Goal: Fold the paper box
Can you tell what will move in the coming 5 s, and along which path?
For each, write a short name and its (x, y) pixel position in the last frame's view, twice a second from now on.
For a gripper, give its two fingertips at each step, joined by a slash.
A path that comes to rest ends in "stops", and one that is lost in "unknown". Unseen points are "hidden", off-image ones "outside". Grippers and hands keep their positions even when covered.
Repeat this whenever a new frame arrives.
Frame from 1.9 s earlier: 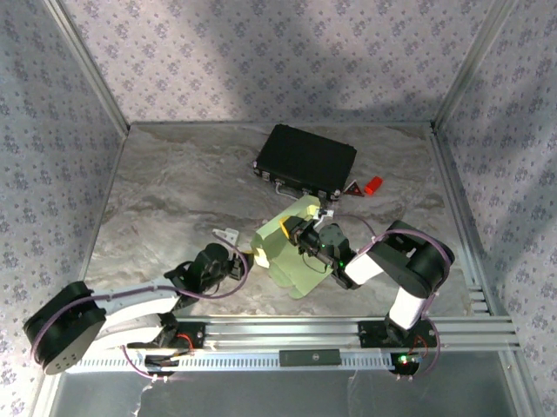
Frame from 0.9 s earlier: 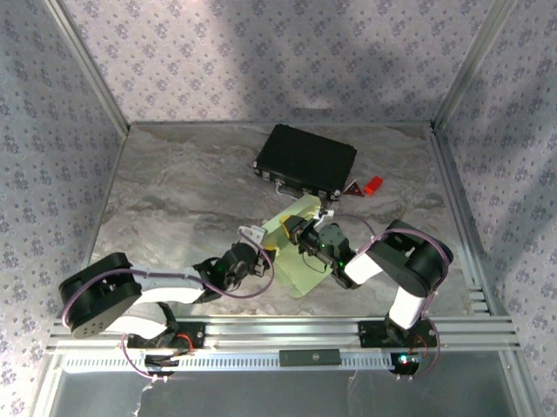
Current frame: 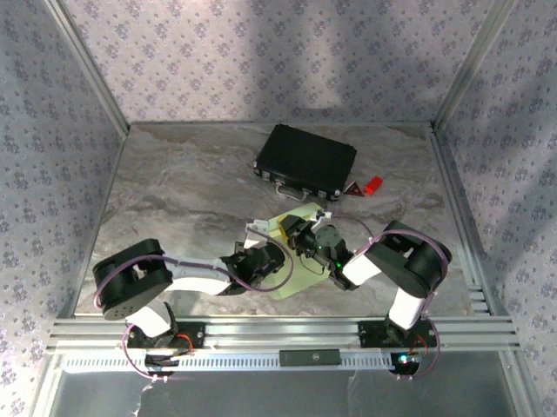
light green paper box: (292, 249) (275, 234) (263, 248) (262, 249) (263, 249) (263, 249) (263, 248) (264, 249) (264, 250) (263, 252) (261, 253)
robot's left gripper: (256, 235)/(258, 235) (233, 217)/(235, 217) (221, 229)/(223, 229) stops
robot's right gripper: (279, 219)/(280, 224) (291, 178)/(299, 189) (272, 182)/(291, 190) (269, 194)/(286, 199) (263, 206)/(278, 210) (267, 208)/(274, 211) (281, 211)/(295, 217) (286, 233)/(299, 238) (282, 226)/(292, 230) (271, 233)/(281, 235) (265, 235)/(275, 237)

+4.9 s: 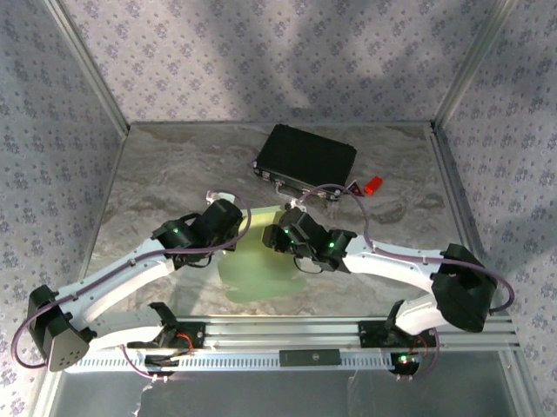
light green paper box: (260, 254) (262, 251) (260, 240) (258, 240) (257, 242) (257, 242) (257, 242) (258, 242) (259, 242) stops
robot's right gripper: (265, 235)/(276, 237) (287, 211)/(298, 211) (315, 206)/(319, 207) (300, 208)/(302, 208) (292, 213)/(295, 211) (285, 215)/(289, 212) (280, 217)/(287, 212) (277, 216)/(285, 211) (275, 214)/(282, 211) stops

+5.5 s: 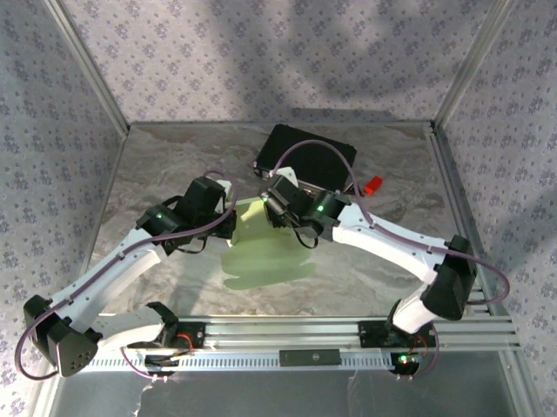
robot's right gripper: (272, 209)/(286, 205) (272, 208)/(292, 203) (298, 208)/(308, 207) (303, 200)/(307, 199) (313, 193)/(317, 194) (300, 201)/(302, 200) (291, 209)/(293, 208) (285, 209)/(287, 209) stops

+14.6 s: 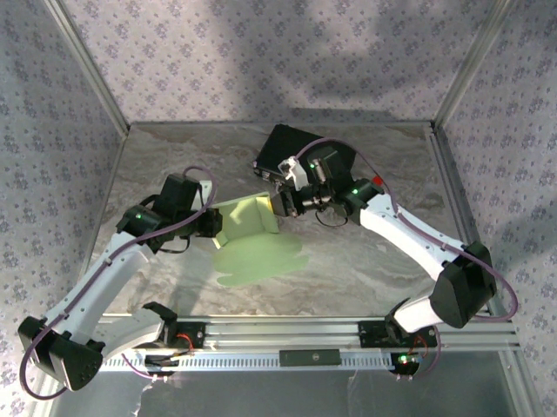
light green paper box: (255, 240) (255, 240) (255, 235) (256, 237) (258, 238) (258, 234) (258, 228) (255, 236) stops
robot's right gripper: (268, 208)/(272, 206) (266, 209)/(269, 207) (266, 205)/(266, 205) (267, 206)/(268, 206) (272, 209)/(274, 208) (272, 210)/(277, 207) (269, 204)/(269, 204) (266, 207)/(267, 207) (266, 218)/(270, 216) (268, 226)/(272, 224) (268, 221)/(268, 221)

